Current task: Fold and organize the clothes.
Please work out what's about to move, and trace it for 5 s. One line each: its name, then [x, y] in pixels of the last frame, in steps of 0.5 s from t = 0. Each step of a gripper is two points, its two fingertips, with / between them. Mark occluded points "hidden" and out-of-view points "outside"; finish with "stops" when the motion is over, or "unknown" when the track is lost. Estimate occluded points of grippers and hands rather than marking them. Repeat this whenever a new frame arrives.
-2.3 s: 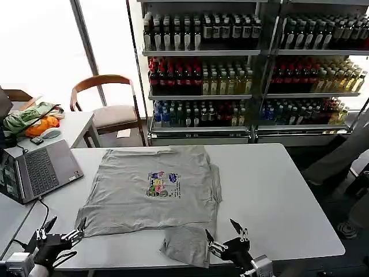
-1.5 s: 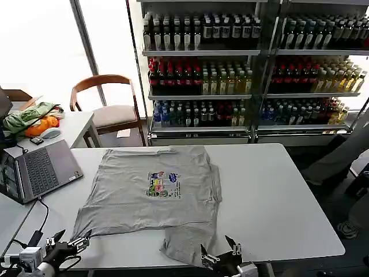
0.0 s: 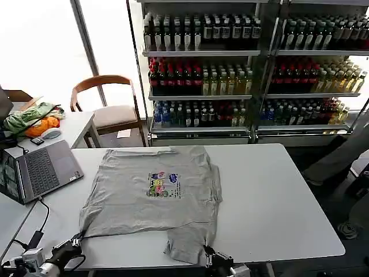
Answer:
gray printed T-shirt: [155, 197] [157, 198] [159, 199] [161, 200] [161, 200] [161, 200] [161, 200] [160, 199] [160, 193] [159, 185] [159, 181]
robot's left gripper: [86, 236]/[86, 236] [87, 240]/[87, 240] [86, 236]/[86, 236] [89, 222]/[89, 222] [90, 222]/[90, 222] [91, 222]/[91, 222] [90, 221]/[90, 221] [87, 219]/[87, 219] [88, 214]/[88, 214] [88, 201]/[88, 201] [96, 189]/[97, 189]
robot's right gripper: [206, 249]/[206, 249] [214, 252]/[214, 252] [214, 238]/[214, 238] [206, 222]/[221, 218] [210, 248]/[232, 241] [216, 258]/[216, 258] [208, 260]/[208, 260] [211, 244]/[211, 244] [213, 217]/[213, 217] [210, 188]/[210, 188] [202, 172]/[202, 172]

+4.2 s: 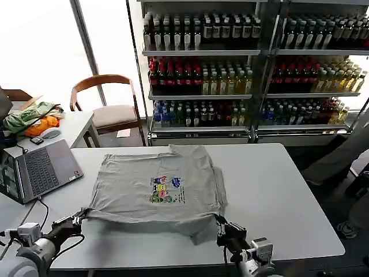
gray printed T-shirt: [160, 190] [158, 182] [160, 181] [160, 181] [160, 181] [160, 181] [160, 181] [162, 181] [169, 184] [171, 193] [171, 204]
robot's left gripper: [88, 210]/[88, 210] [90, 195]/[91, 195] [90, 188]/[108, 188] [85, 186]/[104, 186] [82, 197]/[101, 197] [85, 207]/[103, 207] [93, 206]/[93, 206] [97, 206]/[97, 206] [101, 207]/[101, 207] [104, 217]/[104, 217] [97, 231]/[97, 231]
robot's right gripper: [213, 205]/[213, 205] [206, 179]/[206, 179] [193, 175]/[211, 171] [197, 175]/[215, 171] [203, 186]/[222, 183] [204, 199]/[221, 197] [211, 203]/[211, 203] [215, 204]/[215, 204] [224, 210]/[224, 210] [226, 223]/[226, 223] [227, 236]/[227, 236]

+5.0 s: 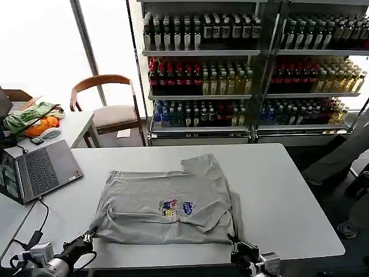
gray printed T-shirt: [171, 204] [168, 212] stops
robot's left gripper: [97, 231]/[97, 231] [84, 246]/[105, 242] [74, 243]/[96, 240] [74, 221]/[95, 221] [82, 201]/[101, 202] [91, 186]/[108, 186] [90, 179]/[108, 179] [96, 179]/[112, 179] [103, 179]/[114, 179] [109, 182]/[109, 182] [111, 182]/[112, 182]
robot's right gripper: [227, 236]/[227, 236] [217, 244]/[238, 238] [219, 234]/[240, 227] [215, 198]/[233, 192] [208, 167]/[224, 162] [210, 155]/[225, 153] [205, 160]/[205, 160] [202, 163]/[202, 163] stops

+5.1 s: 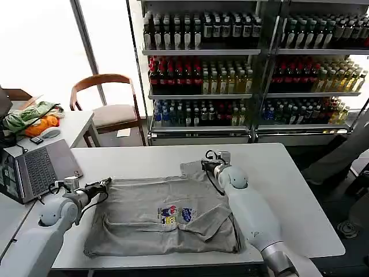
gray printed T-shirt: [167, 213] [167, 212] [166, 211] [165, 216] [165, 225] [168, 227] stops
robot's left gripper: [111, 182]/[111, 182] [108, 174]/[108, 174] [104, 172]/[104, 172] [101, 178]/[101, 178] [100, 196]/[100, 196] [92, 217]/[112, 219] [84, 219]/[105, 221] [76, 218]/[98, 216] [84, 226]/[105, 222] [92, 231]/[112, 227] [105, 230]/[105, 230]
robot's right gripper: [203, 161]/[203, 161] [205, 156]/[205, 156] [210, 154]/[210, 154] [215, 164]/[215, 164] [220, 192]/[220, 192] [213, 219]/[232, 214] [219, 211]/[238, 206] [232, 195]/[252, 190] [237, 197]/[258, 192] [238, 195]/[259, 190] [240, 191]/[261, 187]

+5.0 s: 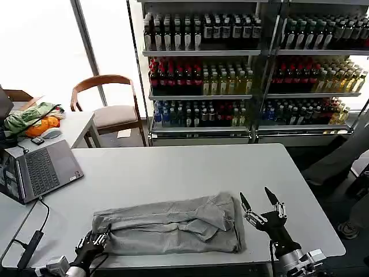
gray printed T-shirt: [168, 227] [165, 227] [128, 223] [111, 219] [117, 218] [129, 220] [139, 222] stops
robot's left gripper: [105, 230]/[105, 230] [103, 226]/[103, 226] [65, 214]/[65, 214] [44, 193]/[44, 193] [91, 184]/[91, 184] [136, 196]/[136, 196] [149, 206]/[167, 212] [149, 200]/[168, 205] [125, 187]/[145, 189] [99, 204]/[118, 204] [98, 215]/[115, 214]
robot's right gripper: [240, 191]/[261, 187] [240, 190]/[261, 186] [241, 188]/[261, 184] [240, 190]/[261, 186] [242, 193]/[263, 189] [244, 194]/[266, 190] [245, 195]/[266, 192] [241, 196]/[262, 192] [234, 196]/[255, 192] stops

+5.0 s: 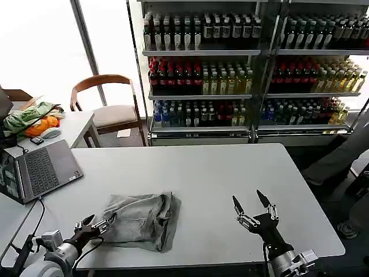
gray printed T-shirt: [139, 222] [140, 222] [140, 220] [113, 215] [69, 208] [58, 199] [94, 199] [132, 200] [141, 201] stops
robot's left gripper: [98, 215]/[115, 214] [113, 218]/[113, 218] [118, 214]/[119, 214] [100, 203]/[100, 203] [48, 196]/[48, 196] [44, 175]/[44, 175] [115, 182]/[117, 181] [163, 191]/[181, 189] [155, 172]/[173, 171] [106, 152]/[126, 148] [86, 153]/[106, 149]
robot's right gripper: [232, 195]/[253, 190] [232, 194]/[253, 189] [232, 195]/[253, 190] [232, 194]/[253, 189] [231, 192]/[252, 187] [234, 191]/[254, 187] [236, 192]/[256, 189] [226, 194]/[246, 190] [207, 190]/[225, 189] [169, 193]/[186, 191] [165, 197]/[169, 197]

